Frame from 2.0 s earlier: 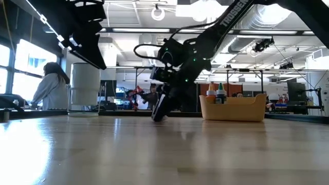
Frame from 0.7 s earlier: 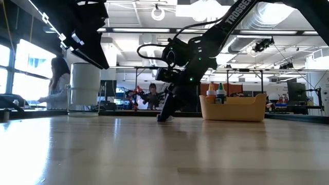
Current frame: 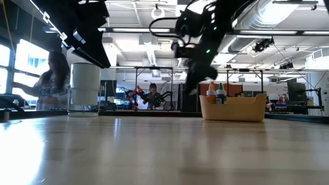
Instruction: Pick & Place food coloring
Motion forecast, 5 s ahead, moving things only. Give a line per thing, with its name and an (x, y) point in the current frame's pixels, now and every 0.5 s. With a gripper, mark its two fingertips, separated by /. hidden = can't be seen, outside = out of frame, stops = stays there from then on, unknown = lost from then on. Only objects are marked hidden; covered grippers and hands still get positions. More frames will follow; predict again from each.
small food coloring bottle: (192, 91) (243, 79) (243, 96) hidden hidden hidden hidden hidden hidden hidden hidden
robot's left gripper: (107, 66)/(111, 65) (107, 66)/(111, 65) (106, 66)/(110, 66) (77, 52)/(80, 52) (77, 38)/(72, 30) (83, 39)/(77, 33) (83, 46)/(77, 40) stops
robot's right gripper: (185, 95)/(184, 94) (239, 81)/(239, 80) (239, 92)/(239, 90) (250, 61)/(251, 59) (247, 11)/(246, 16) outside/(239, 5) (252, 25)/(249, 30) (257, 43)/(254, 47) (257, 49)/(254, 53) stops

